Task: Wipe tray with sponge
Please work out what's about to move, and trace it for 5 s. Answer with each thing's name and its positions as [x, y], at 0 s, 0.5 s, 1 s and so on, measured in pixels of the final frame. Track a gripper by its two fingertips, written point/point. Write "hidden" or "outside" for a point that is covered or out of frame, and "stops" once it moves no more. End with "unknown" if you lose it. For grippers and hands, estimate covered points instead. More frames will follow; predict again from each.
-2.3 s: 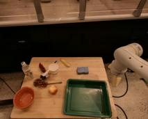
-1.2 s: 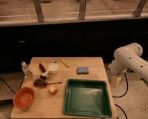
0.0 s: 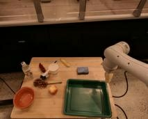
robot's right gripper: [107, 82]/[102, 67] [104, 80]/[99, 65] [102, 79]/[96, 65] [101, 78]/[95, 64] [99, 77]/[93, 64] [97, 77]/[91, 64] [94, 77]/[88, 65] [92, 77]/[86, 65] [91, 77]/[85, 65] [90, 77]/[84, 66] [89, 77]/[84, 68]

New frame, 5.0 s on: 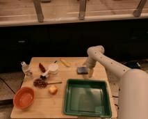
blue sponge: [83, 70] [82, 71] [82, 72] [81, 73] [82, 73] [83, 72] [84, 71] [85, 72] [86, 74] [86, 77] [86, 79]
robot's right gripper: [89, 77]/[84, 68] [88, 77]/[83, 68] [87, 76]/[83, 70] [86, 74]/[84, 72] [86, 71]/[85, 70] [87, 70]/[86, 69] [87, 70]/[86, 69] [88, 71]/[87, 69] [89, 73]/[88, 71] [90, 76]/[89, 74] [90, 78]/[89, 76]

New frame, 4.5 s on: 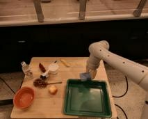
blue sponge: [86, 77] [86, 79] [86, 83] [87, 87] [87, 90] [86, 92] [86, 93] [85, 94] [85, 94] [84, 95] [84, 96]
robot's right gripper: [90, 76]/[89, 74] [90, 78]/[89, 76] [90, 81]/[89, 80] [91, 85]/[90, 83] [91, 89]/[90, 87] [91, 89]/[90, 88] [90, 90]/[88, 89] [89, 91]/[88, 90] [89, 92]/[87, 90] [88, 92]/[87, 91] [88, 93]/[86, 91]

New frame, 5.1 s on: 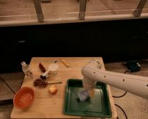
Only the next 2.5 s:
blue sponge: [84, 96] [83, 96] [80, 97] [82, 97] [84, 96] [85, 96]
robot's right gripper: [87, 93]/[86, 92] [87, 94]/[85, 92] [84, 94]/[83, 92] [84, 94]/[83, 93] [88, 95]/[86, 94] [89, 89]/[87, 88]

